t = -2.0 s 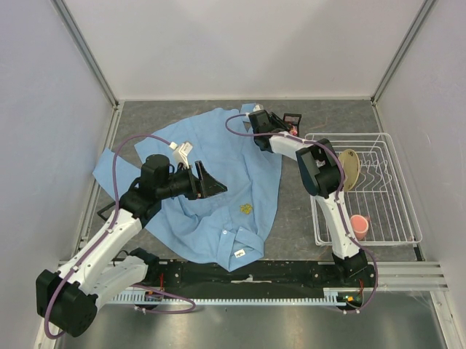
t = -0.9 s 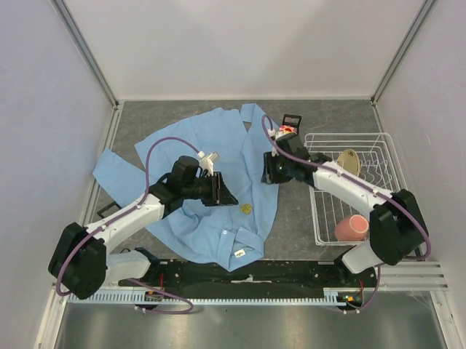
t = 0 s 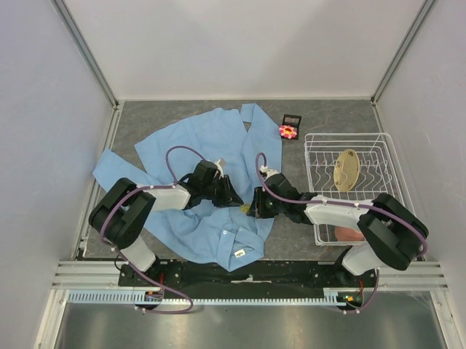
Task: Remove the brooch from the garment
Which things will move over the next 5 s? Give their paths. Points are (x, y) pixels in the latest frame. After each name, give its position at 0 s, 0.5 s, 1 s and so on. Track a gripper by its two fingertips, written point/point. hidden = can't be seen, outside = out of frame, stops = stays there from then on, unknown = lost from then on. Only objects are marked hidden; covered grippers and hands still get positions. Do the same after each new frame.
gold leaf brooch: (246, 209) (245, 209) (245, 209) (245, 208) (243, 207) (239, 205) (237, 204) hidden hidden hidden hidden
robot's left gripper: (240, 203)/(243, 202) (241, 204)/(243, 203) (238, 205)/(241, 205) (243, 201)/(245, 201) (243, 203)/(243, 203) (233, 200)/(241, 200) (231, 194)/(235, 195) (240, 206)/(246, 209) (240, 202)/(245, 206) (244, 204)/(251, 213) (249, 206)/(249, 206)
robot's right gripper: (248, 213)/(253, 213) (243, 210)/(249, 211) (244, 208)/(250, 210) (245, 210)/(251, 212) (240, 206)/(246, 208) (240, 200)/(243, 204) (236, 194)/(238, 198) (245, 181)/(248, 184) (253, 205)/(253, 205) (262, 208)/(262, 208) (265, 207)/(265, 207)

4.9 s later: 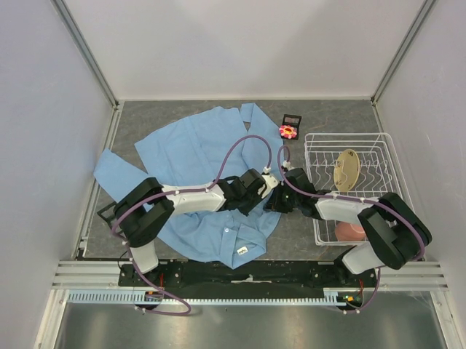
gold leaf brooch: hidden hidden hidden hidden hidden (245, 207) hidden hidden hidden hidden (245, 194)
robot's left gripper: (248, 204)/(250, 207) (245, 208)/(247, 211) (241, 202)/(248, 211) (246, 204)/(251, 211) (248, 206)/(248, 206) (241, 200)/(248, 205) (203, 193)/(211, 191) (204, 193)/(212, 191) (204, 195)/(212, 193) (217, 200)/(222, 198) (233, 188)/(239, 187)
robot's right gripper: (265, 208)/(265, 208) (264, 208)/(264, 208) (264, 209)/(264, 209) (266, 209)/(266, 209) (267, 208)/(267, 208) (253, 204)/(263, 200) (248, 216)/(254, 204) (240, 206)/(245, 198) (244, 202)/(244, 202) (248, 199)/(248, 199) (248, 199)/(248, 199)

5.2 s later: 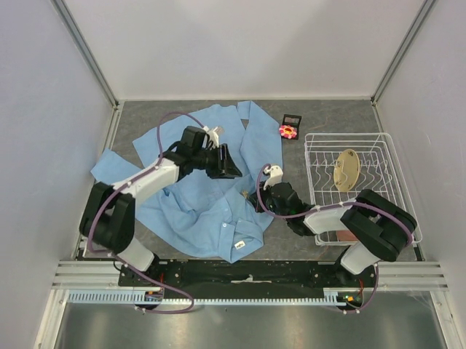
robot's left gripper: (235, 177)/(241, 175) (237, 186)/(243, 185) (240, 189)/(242, 189) (237, 196)/(238, 196) (236, 190)/(241, 190) (239, 198)/(244, 199) (236, 196)/(243, 198) (237, 197)/(244, 200) (236, 199)/(243, 202) (239, 200)/(240, 200) (235, 199)/(240, 199)

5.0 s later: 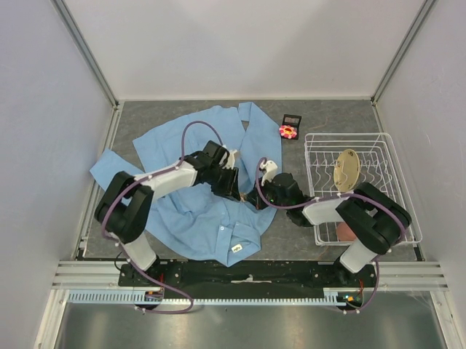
gold leaf brooch: (243, 197) hidden hidden (257, 177) (250, 181) (244, 183) (239, 185) (235, 203) (234, 211) (231, 211) (230, 209)
robot's left gripper: (235, 199)/(239, 199) (228, 218)/(229, 218) (229, 213)/(230, 213) (230, 204)/(237, 203) (226, 190)/(232, 193) (237, 199)/(240, 199) (243, 194)/(243, 194) (245, 186)/(246, 184) (225, 192)/(228, 192) (227, 207)/(229, 207) (228, 209)/(228, 209)
robot's right gripper: (245, 197)/(245, 197) (238, 207)/(238, 207) (259, 197)/(259, 197) (270, 175)/(270, 175) (254, 179)/(254, 179) (247, 180)/(247, 180) (242, 187)/(242, 187) (241, 202)/(241, 202) (239, 209)/(239, 209) (235, 208)/(235, 208) (234, 207)/(234, 207)

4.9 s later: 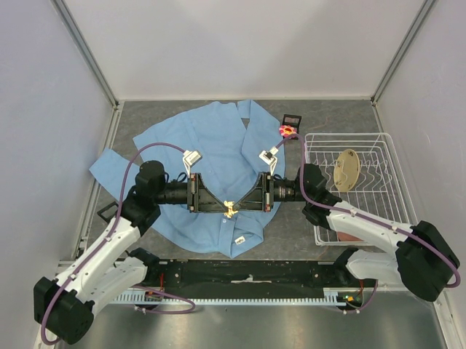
gold leaf brooch: (230, 209) (230, 209) (230, 207) (227, 205) (226, 205) (225, 201) (223, 200) stops
robot's left gripper: (227, 209)/(228, 209) (228, 208)/(228, 208) (228, 206)/(228, 206) (226, 203)/(226, 203) (225, 203)/(225, 203) (223, 201)/(223, 201) (222, 200)/(222, 200) stops
robot's right gripper: (234, 207)/(234, 207) (234, 206)/(234, 206) (234, 204)/(235, 203) (233, 205)/(233, 205) (232, 206)/(234, 204) (225, 209)/(229, 206) (222, 203)/(225, 201) (223, 201)/(225, 200) (226, 198)/(228, 198) (225, 200)/(230, 198) (220, 204)/(226, 202)

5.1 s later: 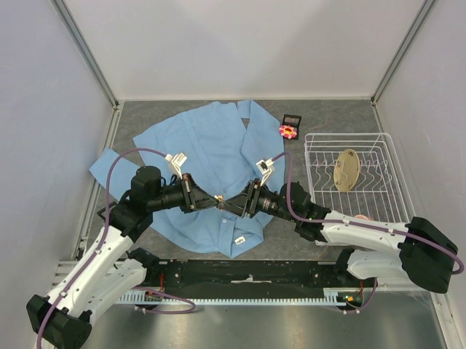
robot's right gripper: (219, 204)/(224, 202) (221, 202)/(222, 201) (222, 202)/(223, 202) (223, 201)/(224, 201) (222, 200)/(223, 200) (220, 200)/(221, 200) (220, 200)/(221, 201) (221, 201)/(223, 201) (223, 202)/(225, 202) (227, 198)/(232, 199) (237, 184)/(249, 181)

